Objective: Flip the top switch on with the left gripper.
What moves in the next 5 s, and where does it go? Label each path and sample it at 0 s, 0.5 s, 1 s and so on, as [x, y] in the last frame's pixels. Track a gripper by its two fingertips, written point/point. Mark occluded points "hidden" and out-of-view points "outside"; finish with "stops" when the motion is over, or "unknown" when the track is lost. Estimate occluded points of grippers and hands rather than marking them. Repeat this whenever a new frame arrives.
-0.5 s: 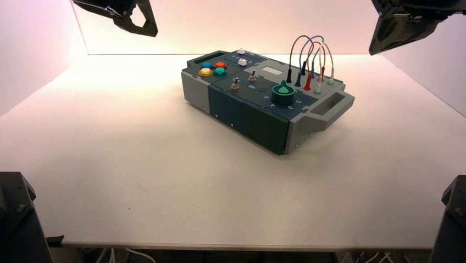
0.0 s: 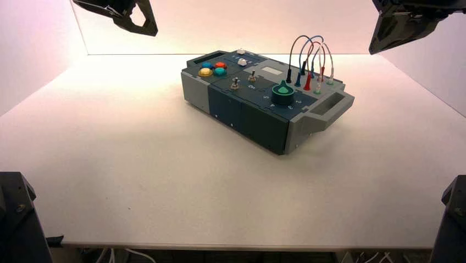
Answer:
left gripper: [155, 36]/[157, 31] outside outside outside [223, 42]/[226, 41] [243, 50]/[247, 49] [249, 61]/[253, 60] [251, 67]/[255, 66] [253, 73]/[257, 72] [251, 73]/[255, 72] [243, 64]/[247, 63]
right gripper: [371, 54]/[368, 51] [366, 64]/[364, 60] [361, 73]/[359, 70] [353, 82]/[351, 79] [342, 92]/[340, 89] [336, 100]/[333, 98] [333, 100]/[331, 97] stops

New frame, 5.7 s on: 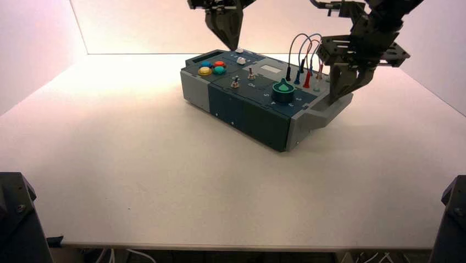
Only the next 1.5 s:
left gripper: [232, 51]/[236, 50] [224, 43]/[228, 42] [220, 38]/[223, 37] [218, 38]/[222, 36]
right gripper: [331, 103]/[329, 100] [340, 81]/[338, 78] [341, 65]/[339, 62] [341, 60]/[339, 57]

